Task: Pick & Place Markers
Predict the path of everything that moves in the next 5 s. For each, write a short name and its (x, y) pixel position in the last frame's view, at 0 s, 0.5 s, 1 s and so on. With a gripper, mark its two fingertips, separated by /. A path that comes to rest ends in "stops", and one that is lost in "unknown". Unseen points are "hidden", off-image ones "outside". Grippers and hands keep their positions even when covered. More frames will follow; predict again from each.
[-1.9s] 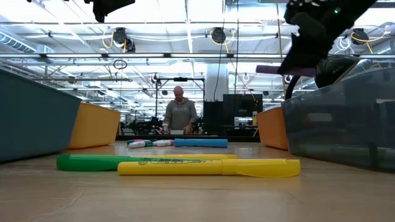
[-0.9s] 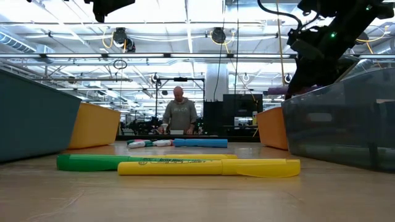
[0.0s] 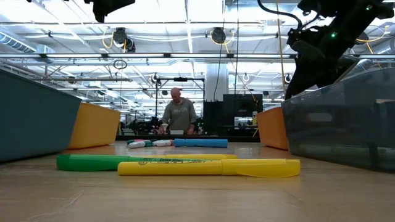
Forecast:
robot's right gripper: (287, 89)/(291, 90) (286, 89)/(291, 90) (283, 86)/(287, 88) (269, 80)/(272, 81) (262, 70)/(259, 73) (262, 68)/(259, 71) (262, 68)/(259, 71) (261, 67)/(259, 72) (239, 83)/(239, 87) (195, 111)/(198, 110) (196, 146)/(198, 143)

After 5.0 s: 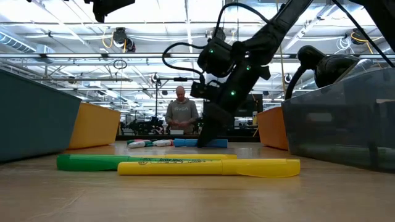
blue marker: (201, 143) (200, 143) (198, 145) (200, 113) (240, 85) (278, 69) (299, 94) (298, 96) (298, 96) hidden hidden
robot's right gripper: (196, 146)/(198, 143) (201, 150)/(202, 148) (199, 153)/(200, 152) (195, 112)/(195, 112) (233, 57)/(231, 59) (277, 70)/(279, 71) (296, 96)/(298, 96) (293, 96)/(295, 96) (292, 96)/(295, 96) (292, 96)/(295, 96) (287, 93)/(290, 93)

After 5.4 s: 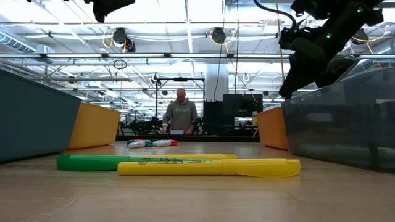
robot's left gripper: outside outside outside outside outside outside outside outside outside (160, 33)/(159, 8) outside
robot's right gripper: (278, 90)/(280, 92) (262, 57)/(259, 62) (286, 45)/(283, 50) (315, 23)/(312, 26) (319, 31)/(319, 32) (315, 50)/(315, 50) (310, 55)/(310, 55) stops

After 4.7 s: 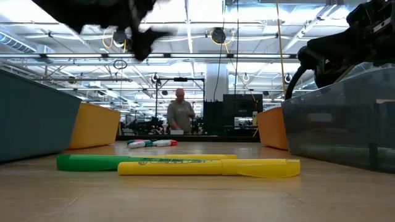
yellow highlighter: (209, 168) (209, 168) (209, 168) (209, 168) (219, 170) (241, 174) (258, 173) (265, 173) (263, 171) (259, 160) (247, 131)
green highlighter: (136, 163) (136, 163) (136, 163) (136, 163) (137, 163) (133, 164) (120, 165) (115, 165) (115, 165) (113, 164) (105, 158)
golden yellow highlighter: (169, 160) (169, 160) (169, 160) (169, 160) (169, 160) (164, 159) (152, 159) (144, 158) (141, 158) (138, 158) (125, 154)
robot's left gripper: (174, 31)/outside outside (175, 114)/(172, 109) (184, 130)/(171, 128) (190, 158)/(166, 157) (204, 165)/(182, 172) (187, 165)/(172, 178) (213, 160)/(198, 175) (202, 170)/(194, 175) (199, 169)/(198, 170) (195, 87)/(195, 86)

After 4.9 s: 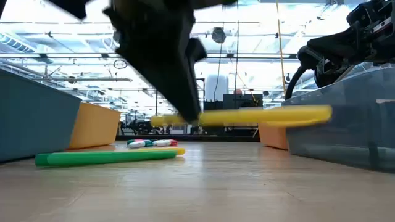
yellow highlighter: (242, 117) (267, 184) (267, 184) (267, 184) (284, 183) (282, 178) (280, 173) (278, 168) (287, 168) (239, 109) (122, 26)
robot's left gripper: (192, 115)/(191, 115) outside (231, 63)/(229, 60) (246, 122)/(232, 126) (228, 169)/(215, 177) (228, 172)/(223, 175) (252, 163)/(242, 169) (269, 177)/(262, 183) (258, 184)/(257, 185) (231, 122)/(229, 122) (148, 22)/(146, 17)

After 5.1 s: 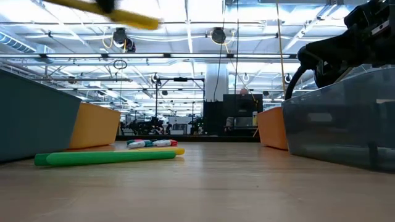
robot's left gripper: (118, 21)/(116, 17) (22, 37)/(21, 37) outside outside (0, 81)/(5, 87) (95, 61)/(99, 58) (125, 106)/(130, 105) (124, 134)/(125, 132) (143, 110)/(142, 106) (147, 107)/(148, 107) (126, 124)/(127, 130)

